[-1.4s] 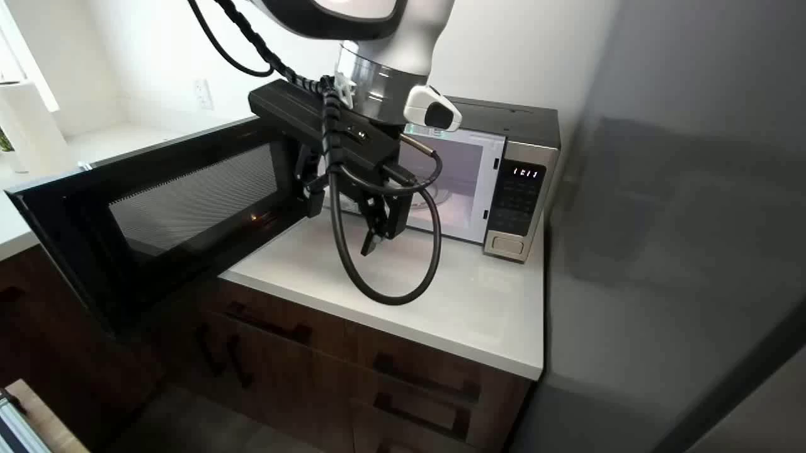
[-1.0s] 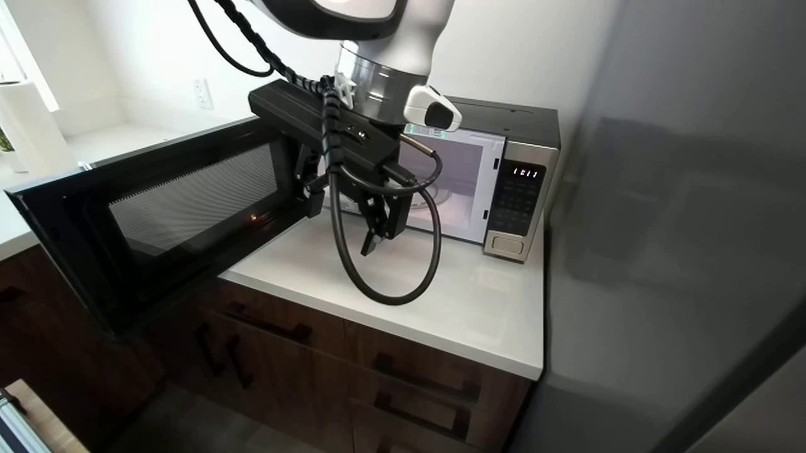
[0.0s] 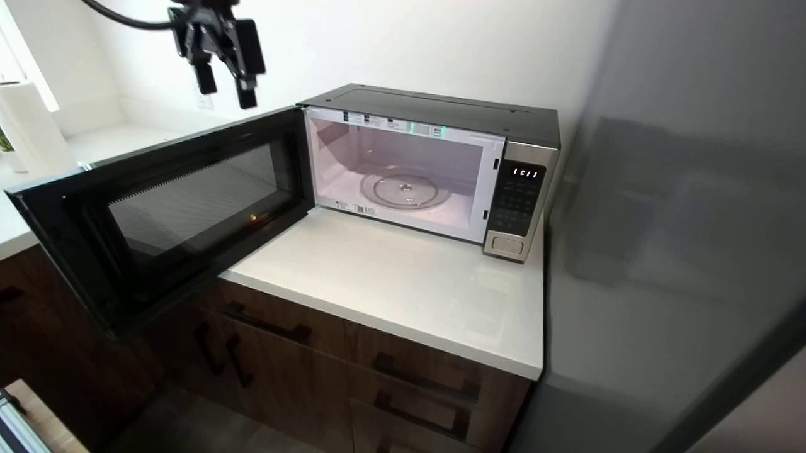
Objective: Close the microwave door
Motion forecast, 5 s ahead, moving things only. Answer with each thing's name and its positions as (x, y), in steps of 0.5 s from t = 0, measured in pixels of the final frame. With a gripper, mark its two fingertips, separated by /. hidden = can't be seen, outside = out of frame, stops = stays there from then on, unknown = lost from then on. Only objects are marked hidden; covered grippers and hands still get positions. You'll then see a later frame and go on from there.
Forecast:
black and steel microwave door: (180, 213) (180, 213) (180, 213) (180, 213) (180, 213) (191, 216) (266, 223) (352, 207) (392, 187) (393, 189) (387, 194)
gripper: (248, 106)/(211, 94) (158, 90)/(138, 83) (101, 104)/(100, 104) (129, 133)/(129, 132) (167, 136)/(167, 136) (198, 145)/(198, 145) (257, 150)/(256, 150) (273, 178)/(272, 178) (342, 190)/(341, 190) (346, 177)/(345, 177) (389, 177)/(388, 177)

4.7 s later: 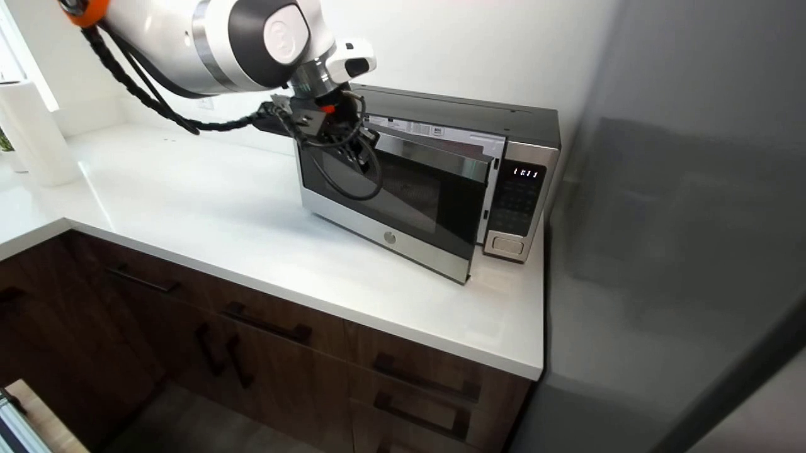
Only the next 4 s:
black and steel microwave door: (389, 193) (387, 193) (398, 184) stops
gripper: (364, 171)/(364, 171) (410, 179)/(409, 179) (433, 170)/(433, 170) (435, 170)/(435, 170) (450, 170)/(450, 170) (467, 167)/(467, 167) (468, 168)/(467, 168) (467, 180)/(446, 175) (476, 177)/(436, 174)

